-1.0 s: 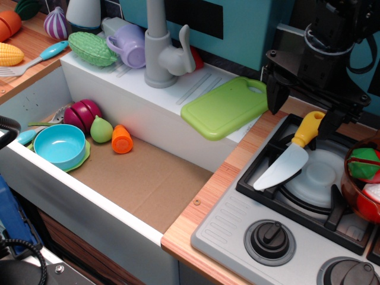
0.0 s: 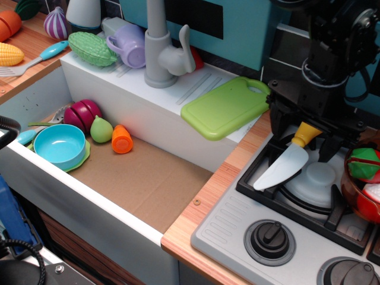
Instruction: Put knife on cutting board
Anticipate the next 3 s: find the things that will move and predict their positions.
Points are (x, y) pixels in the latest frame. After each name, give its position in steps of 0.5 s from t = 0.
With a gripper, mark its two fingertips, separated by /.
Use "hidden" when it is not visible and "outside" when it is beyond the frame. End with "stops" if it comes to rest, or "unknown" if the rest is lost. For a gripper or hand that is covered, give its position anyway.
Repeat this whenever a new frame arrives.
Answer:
toy knife with yellow handle: (292, 153) (282, 152) (255, 151) (228, 129) (210, 113) (211, 109) (213, 105)
black robot gripper: (277, 138)/(323, 161) (279, 139)/(306, 152) (255, 139)/(275, 149) (232, 118)/(251, 129) (216, 103)/(232, 116) (217, 98)/(233, 113) (217, 93)/(235, 111)

